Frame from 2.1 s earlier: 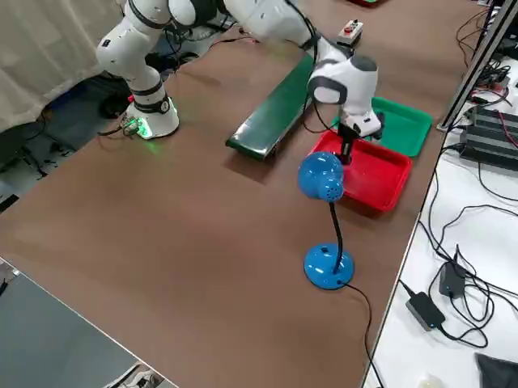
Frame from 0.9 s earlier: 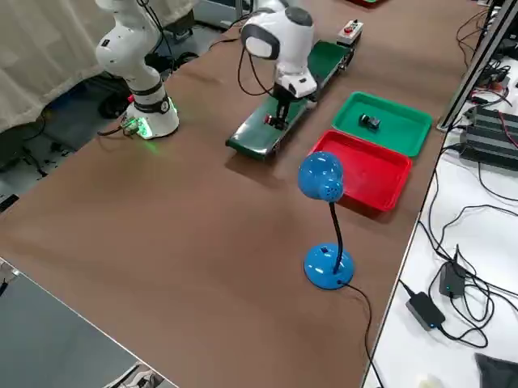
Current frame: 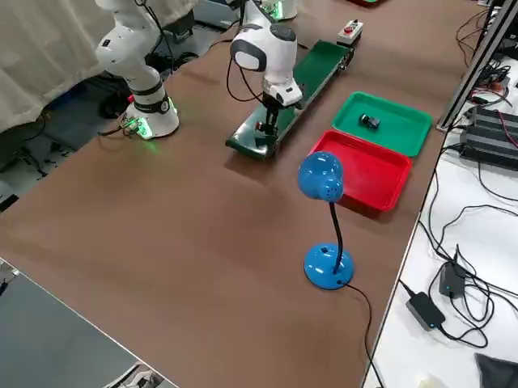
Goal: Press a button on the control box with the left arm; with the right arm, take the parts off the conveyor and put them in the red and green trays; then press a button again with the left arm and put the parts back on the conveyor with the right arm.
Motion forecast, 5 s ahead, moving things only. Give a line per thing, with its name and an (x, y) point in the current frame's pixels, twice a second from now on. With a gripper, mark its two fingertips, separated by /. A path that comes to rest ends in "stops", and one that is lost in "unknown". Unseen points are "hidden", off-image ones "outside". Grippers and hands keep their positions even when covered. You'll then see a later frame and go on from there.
robot's right gripper: (270, 134)/(272, 128) (270, 133)/(271, 127) (269, 134)/(270, 127) (269, 135)/(270, 128) (276, 124)/(279, 107) (332, 85)/(330, 67) (362, 106)/(362, 88) (361, 111)/(367, 94) (368, 112)/(377, 95) (375, 125)/(384, 107) (370, 125)/(378, 108)

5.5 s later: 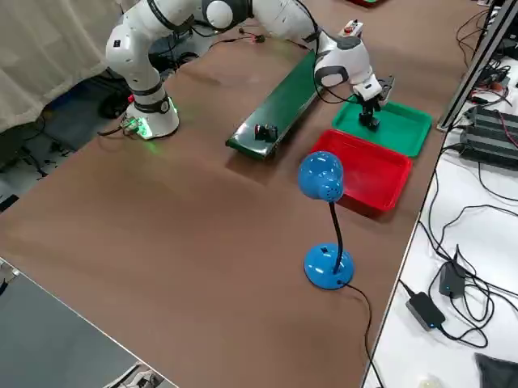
black push-button part with green cap: (369, 122) (369, 121) (370, 120) (370, 119) (364, 110) (358, 102) (342, 97) (324, 94) (306, 90) (305, 86) (309, 81)
robot's right gripper: (372, 126)/(378, 111) (373, 125)/(377, 112) (373, 124)/(376, 113) (374, 123)/(376, 116) (373, 124)/(375, 117) (363, 111)/(365, 105) (335, 100)/(338, 93) (307, 111)/(309, 104) (303, 101)/(306, 94) (310, 80)/(313, 73) (313, 87)/(316, 80)

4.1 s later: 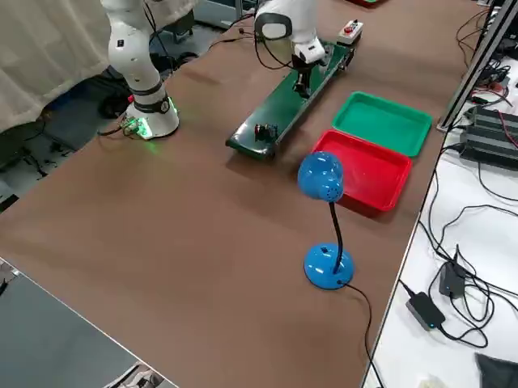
black push-button part with green cap: (302, 90) (306, 85) (309, 80) (310, 77) (310, 77) (308, 77) stops
robot's right gripper: (304, 97)/(307, 90) (311, 80)/(314, 74) (313, 86)/(317, 80) (313, 86)/(317, 79) (312, 84)/(316, 77) (309, 83)/(313, 76) (306, 86)/(312, 75) (312, 83)/(320, 69) (338, 62)/(344, 49) (337, 63)/(345, 47) (305, 46)/(320, 27)

